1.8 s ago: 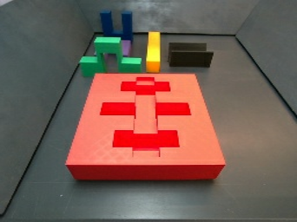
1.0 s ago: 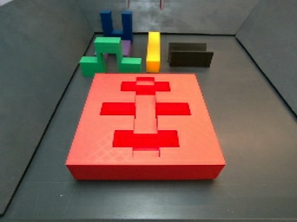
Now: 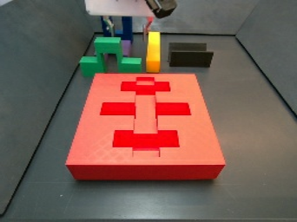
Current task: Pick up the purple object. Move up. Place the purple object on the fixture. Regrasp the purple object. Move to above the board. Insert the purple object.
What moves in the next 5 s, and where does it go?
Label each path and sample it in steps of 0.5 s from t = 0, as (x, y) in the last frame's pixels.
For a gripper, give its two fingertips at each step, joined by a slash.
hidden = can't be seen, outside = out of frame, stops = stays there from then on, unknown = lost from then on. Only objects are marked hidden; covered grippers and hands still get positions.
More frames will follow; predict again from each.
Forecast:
purple U-shaped block: (113, 50) (113, 50) (113, 50) (113, 50) (111, 50) (109, 50) (109, 50) (108, 50) (108, 44) (109, 34) (122, 25)
gripper: (144, 39)/(115, 39) (139, 48)/(111, 48) (136, 52)/(109, 51) (135, 56)/(108, 55) (134, 59)/(107, 58) (125, 60)/(113, 59) (126, 59)/(114, 58) (126, 57)/(114, 56) (124, 50)/(112, 50) (126, 42)/(113, 41) (143, 27)/(129, 26)

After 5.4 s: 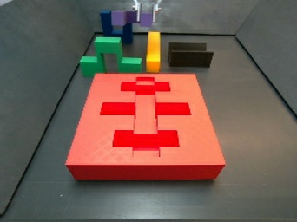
purple U-shaped block: (132, 18) (144, 19) (155, 21) (165, 24) (174, 28) (183, 33) (188, 36) (193, 39) (196, 41) (196, 43) (196, 45)
gripper: (154, 22)/(140, 21) (165, 20)/(151, 19) (177, 18)/(162, 18) (187, 20)/(172, 20) (196, 26)/(181, 26) (205, 32)/(190, 32) (210, 37)/(196, 37) (217, 39)/(203, 39) (218, 38)/(204, 38) (223, 40)/(198, 41) (228, 37)/(198, 38)

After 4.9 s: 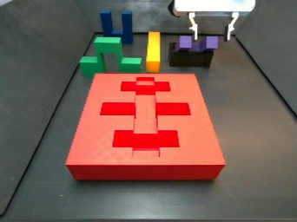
gripper: (227, 40)/(196, 40) (235, 26)/(204, 25) (244, 21)/(212, 19) (245, 21)/(214, 19) (244, 22)/(212, 21) (243, 22)/(210, 22) (239, 28)/(207, 28) (230, 40)/(200, 40) (226, 45)/(198, 45) (217, 47)/(204, 47) (217, 47)/(204, 47)

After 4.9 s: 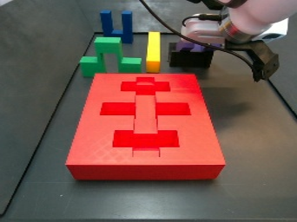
purple U-shaped block: (197, 45) (197, 45) (196, 44) hidden hidden hidden hidden hidden hidden (131, 20) (142, 57)
gripper: (217, 48)/(204, 47) (217, 47)/(204, 47) (215, 47)/(203, 47) (227, 8)/(212, 7) outside outside outside outside outside (185, 1)/(150, 2) (204, 75)/(172, 76)

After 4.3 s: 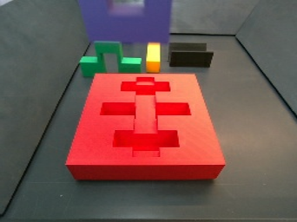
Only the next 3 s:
purple U-shaped block: (126, 6) (138, 42) (149, 78) (157, 109) (152, 115) (147, 121) (144, 124)
gripper: outside (198, 52)/(165, 53) (207, 88)/(175, 89) (198, 102)/(169, 103) (192, 108)/(165, 108) (182, 110)/(156, 111) (181, 126)/(156, 126)

